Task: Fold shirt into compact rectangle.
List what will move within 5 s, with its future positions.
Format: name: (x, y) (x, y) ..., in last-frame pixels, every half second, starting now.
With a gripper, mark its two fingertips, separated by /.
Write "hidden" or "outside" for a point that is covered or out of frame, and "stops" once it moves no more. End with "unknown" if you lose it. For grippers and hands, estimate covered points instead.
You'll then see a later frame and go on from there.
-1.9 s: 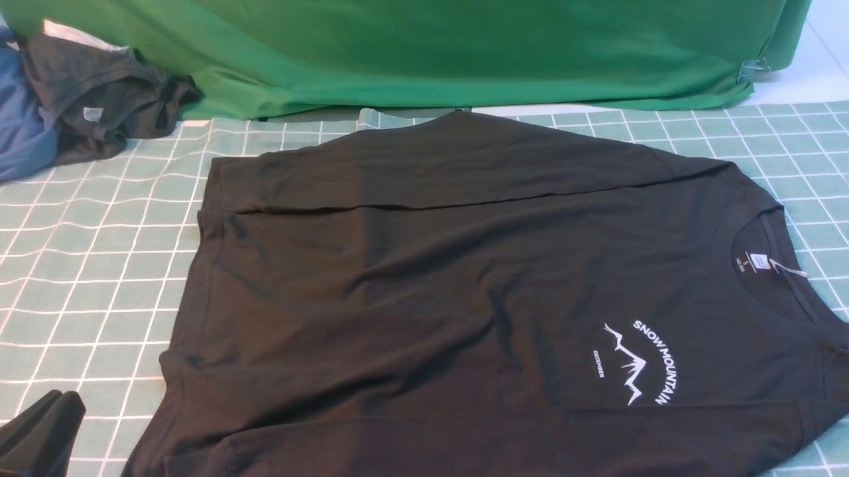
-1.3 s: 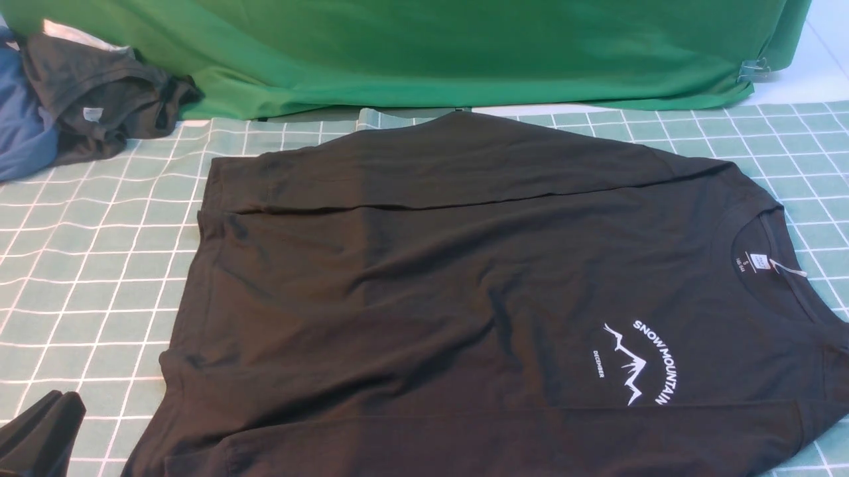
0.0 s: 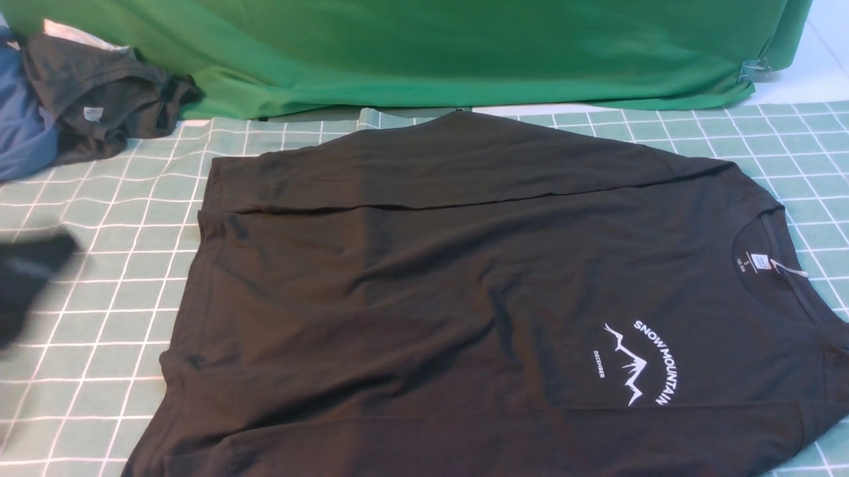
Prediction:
black long-sleeve shirt: (475, 315) (475, 315) (475, 315) (475, 315) (475, 315) (475, 315) (473, 314) (468, 310) (463, 306) stops
robot's left gripper: (65, 251)/(67, 250) (162, 439)/(164, 439) (197, 468)/(199, 469) (163, 448)/(187, 451) (172, 468)/(222, 470) (184, 473)/(186, 473) (178, 307)/(179, 307) (191, 184)/(192, 184) (207, 176)/(209, 177) (188, 174)/(226, 179) (198, 154)/(237, 147)

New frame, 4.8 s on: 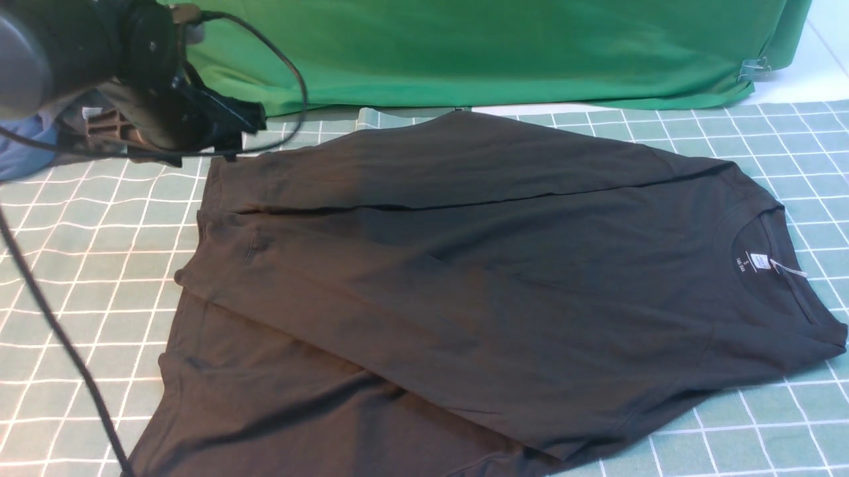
robot's left gripper: (185, 159)/(228, 156) (217, 176)/(252, 170) (230, 194)/(252, 193) (231, 159)/(232, 159) (206, 130)/(208, 130) (185, 259)/(187, 258) (180, 315)/(183, 314) (117, 397)/(187, 389) outside outside outside

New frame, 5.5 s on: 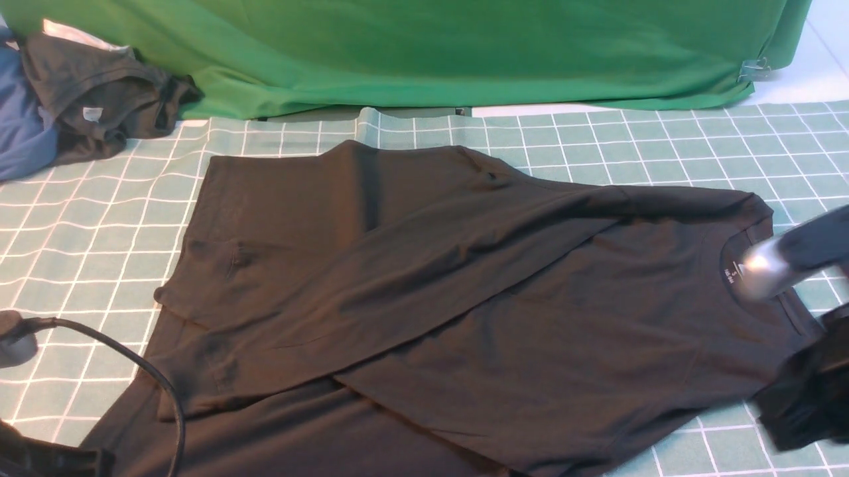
black long-sleeve shirt: (439, 319) (439, 319) (440, 320) (443, 311) (451, 287) (459, 263) (462, 254) stops
robot's left gripper: outside outside outside (25, 467)/(26, 467) (80, 251)/(81, 250) (167, 119)/(168, 119) (186, 119)/(186, 119) (170, 115)/(197, 112) (251, 125)/(254, 125) (346, 250)/(347, 250) (333, 262)/(334, 262)
robot's right gripper: (770, 406)/(773, 404) (606, 473)/(635, 426) (597, 460)/(612, 432) (647, 467)/(649, 463) (655, 304)/(657, 301) (591, 169)/(593, 167) (551, 163)/(553, 161) (547, 135)/(569, 115) (669, 113)/(685, 102) (737, 187)/(757, 182) (701, 226)/(724, 220)

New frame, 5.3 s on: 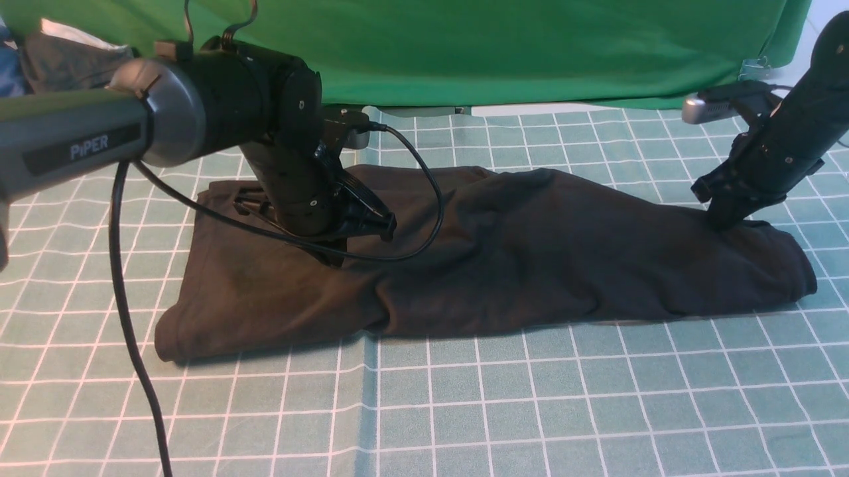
black long-sleeve shirt: (464, 257) (464, 257) (464, 257) (464, 257) (460, 254) (455, 250) (455, 251) (456, 253) (457, 250) (458, 241) (462, 238)
robot's left gripper: (336, 257)/(336, 257) (337, 256)/(338, 256) (221, 162)/(222, 162) (182, 185)/(211, 183) (206, 206)/(217, 205) (200, 136)/(202, 136) (202, 153)/(203, 153) (201, 162)/(202, 162) (202, 166)/(204, 166) (205, 153)/(206, 153) (124, 106)/(160, 106)
robot's right gripper: (713, 221)/(716, 220) (750, 196)/(752, 195) (770, 124)/(779, 122) (760, 117)/(771, 115) (759, 114)/(772, 111) (755, 109)/(768, 106) (696, 103)/(717, 95) (545, 169)/(573, 153) (535, 177)/(539, 174) (557, 145)/(562, 143) (575, 90)/(602, 73)

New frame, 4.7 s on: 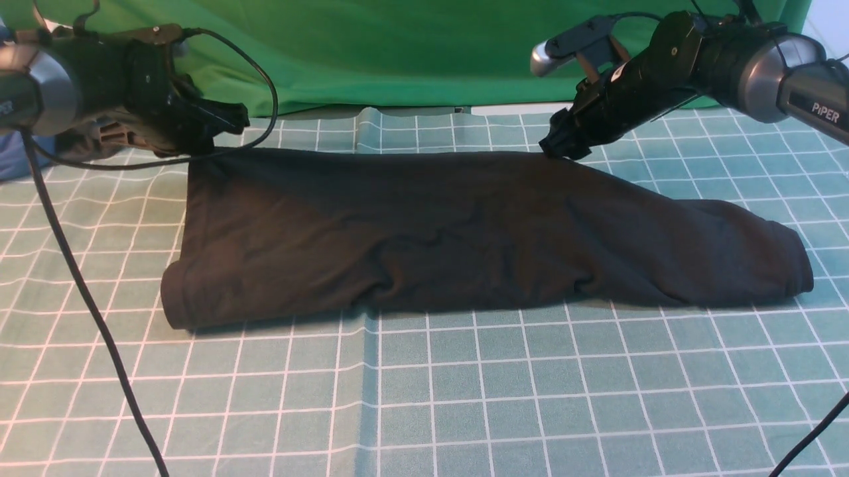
black long-sleeve shirt: (459, 237) (465, 239) (467, 240) (469, 241) (465, 244) (422, 257) (419, 276) (428, 297) (432, 316) (422, 325) (422, 325)
robot's left gripper: (198, 147)/(204, 146) (126, 104)/(156, 104) (146, 261)/(152, 260) (162, 304)/(231, 288) (222, 313)/(229, 311) (126, 281)/(131, 281) (128, 270)/(133, 270) (124, 276)/(130, 276) (109, 351)/(114, 350) (40, 335)/(106, 334) (159, 326)/(162, 325)
robot's right gripper: (550, 148)/(571, 135) (636, 25)/(650, 17) (784, 60)/(786, 59) (744, 98)/(746, 98) (744, 99)/(745, 98) (773, 173)/(785, 170) (715, 271)/(760, 263) (761, 284)/(764, 283) (792, 355)/(803, 354) (796, 325)/(840, 319) (726, 277)/(762, 267)

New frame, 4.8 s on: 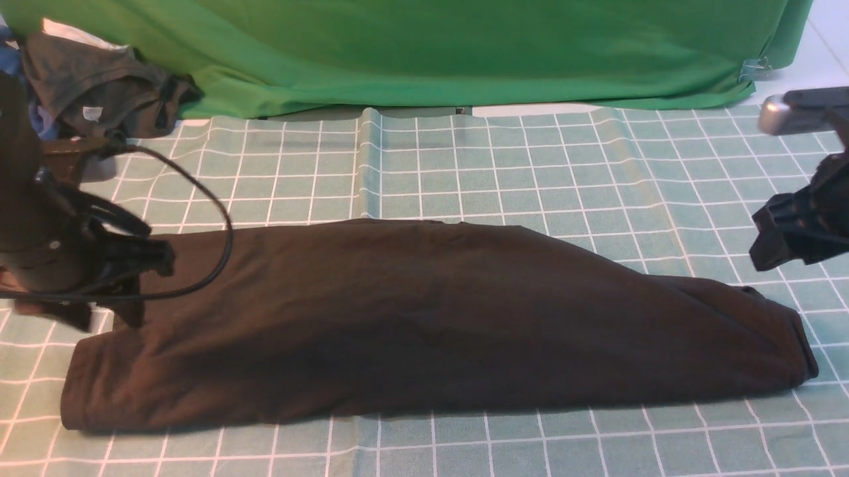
black long-sleeve shirt: (422, 325) (422, 325) (422, 325) (424, 324) (426, 323) (429, 323) (442, 322) (564, 318) (486, 306) (435, 316) (411, 324)
robot's left gripper: (90, 320)/(130, 317) (166, 400)/(166, 399) (165, 409)/(165, 409) (163, 409)/(163, 409) (126, 325)/(127, 325) (105, 299)/(106, 299) (107, 299)/(108, 299) (113, 295)/(114, 295) (143, 286)/(144, 285) (149, 281)/(150, 281) (149, 280)/(150, 280)
robot's right gripper: (759, 261)/(800, 254) (692, 289)/(729, 277) (716, 290)/(718, 289) (739, 271)/(748, 268) (753, 271)/(818, 260) (739, 338)/(796, 332) (775, 324)/(780, 324) outside (644, 160)/(650, 161) (405, 210)/(415, 209) (278, 254)/(294, 253)

